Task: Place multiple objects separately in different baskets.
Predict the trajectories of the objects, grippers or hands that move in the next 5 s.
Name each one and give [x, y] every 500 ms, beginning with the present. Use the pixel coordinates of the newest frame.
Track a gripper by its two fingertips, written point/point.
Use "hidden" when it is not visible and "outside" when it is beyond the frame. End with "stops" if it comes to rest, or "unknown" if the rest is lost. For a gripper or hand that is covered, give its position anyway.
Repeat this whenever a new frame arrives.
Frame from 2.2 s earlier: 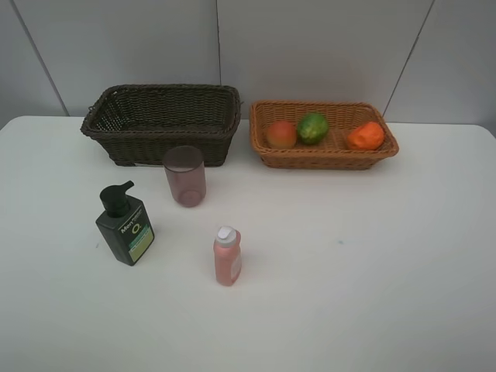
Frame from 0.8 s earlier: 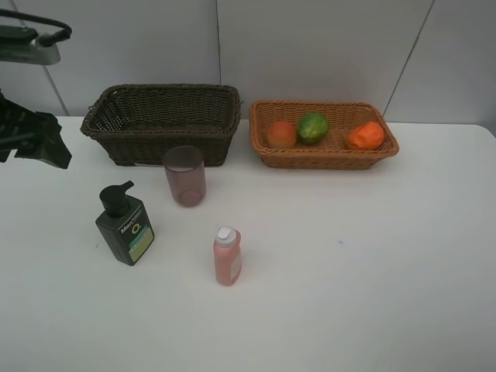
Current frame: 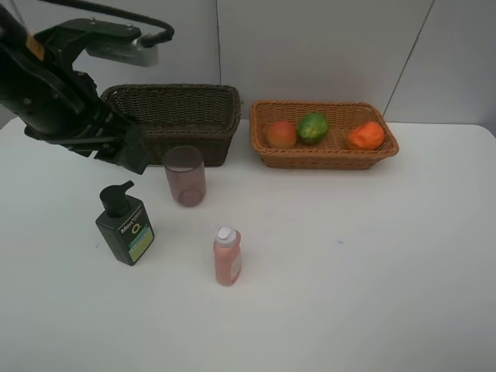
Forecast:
black pump bottle: [125, 225] [125, 225] [125, 225] [125, 225] [125, 225] [125, 225] [125, 225] [126, 226] [128, 227] [120, 204] [113, 181]
black robot gripper: [142, 174]/[105, 157] [148, 189]/[95, 167] [148, 189]/[95, 167] [149, 209]/[98, 190] [149, 219]/[102, 201] [158, 219]/[107, 209] [160, 219]/[109, 210] [154, 219]/[111, 211] [149, 219]/[114, 212] [143, 191]/[105, 186] [138, 163]/[96, 159]

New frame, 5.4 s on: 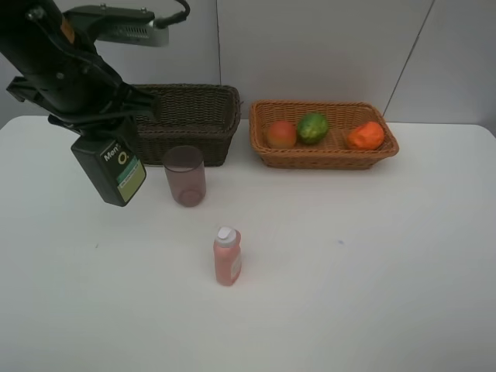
black pump bottle: [107, 162] [105, 107] [110, 78] [121, 85] [129, 108] [135, 110] [139, 111] stops
black robot gripper: [133, 140]/[88, 138] [132, 88]/[88, 86] [132, 62]/[94, 62] [135, 75]/[106, 75] [137, 105]/[113, 104] [144, 106]/[115, 105] [148, 89]/[117, 87] [171, 95]/[134, 97] [208, 171]/[178, 152] [207, 182]/[186, 158] [205, 191]/[190, 165]

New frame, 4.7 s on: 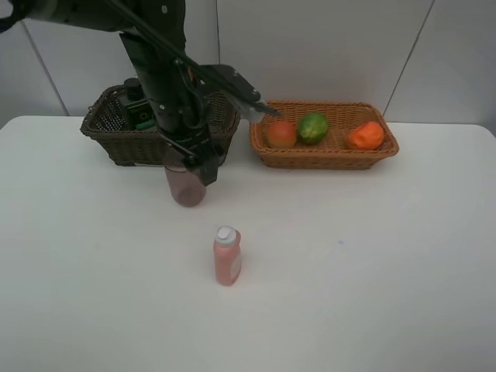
translucent purple cup: [185, 176] [185, 176] [185, 176] [185, 176] [188, 177] [188, 177] [185, 163] [181, 137] [187, 83] [189, 82] [192, 103]
black robot gripper: [207, 186]/[189, 160] [205, 193]/[190, 168] [205, 209]/[191, 181] [205, 217]/[192, 187] [198, 202]/[190, 184] [198, 202]/[190, 184] [199, 184]/[186, 169] [200, 153]/[180, 140] [210, 96]/[185, 84] [209, 95]/[186, 83] [210, 115]/[188, 102]

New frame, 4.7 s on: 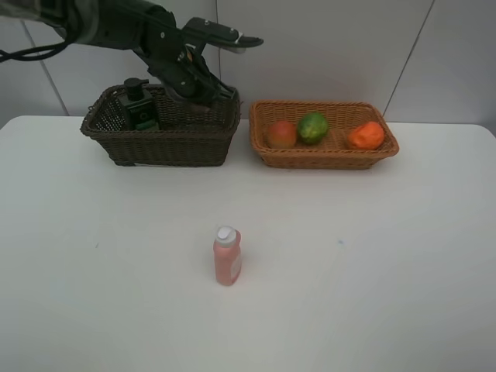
translucent purple cup: [191, 94] [193, 109] [192, 114] hidden hidden hidden [192, 114] [192, 114] hidden hidden hidden
black robot gripper: [210, 106]/[188, 94] [211, 121]/[189, 109] [218, 132]/[184, 112] [227, 155]/[188, 138] [237, 179]/[192, 163] [250, 203]/[199, 188] [270, 231]/[215, 213] [266, 252]/[212, 232] [256, 271]/[203, 250] [251, 277]/[203, 257] [247, 273]/[214, 261]

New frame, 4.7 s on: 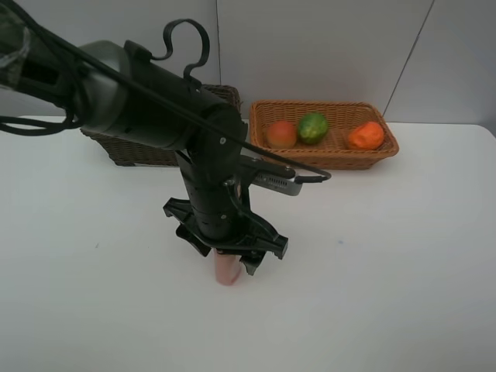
pink bottle with white cap: [227, 256] [234, 262] [232, 259] [228, 253] [194, 196] [161, 139] [136, 96] [139, 101] [145, 108] [164, 115] [169, 119]
black robot gripper: [251, 275]/[205, 257] [245, 272]/[221, 263] [242, 269]/[218, 260] [238, 264]/[215, 255] [205, 204]/[181, 196] [171, 144]/[148, 136] [146, 100]/[123, 93] [148, 106]/[127, 98] [153, 110]/[127, 103] [160, 110]/[114, 106] [144, 100]/[99, 99]

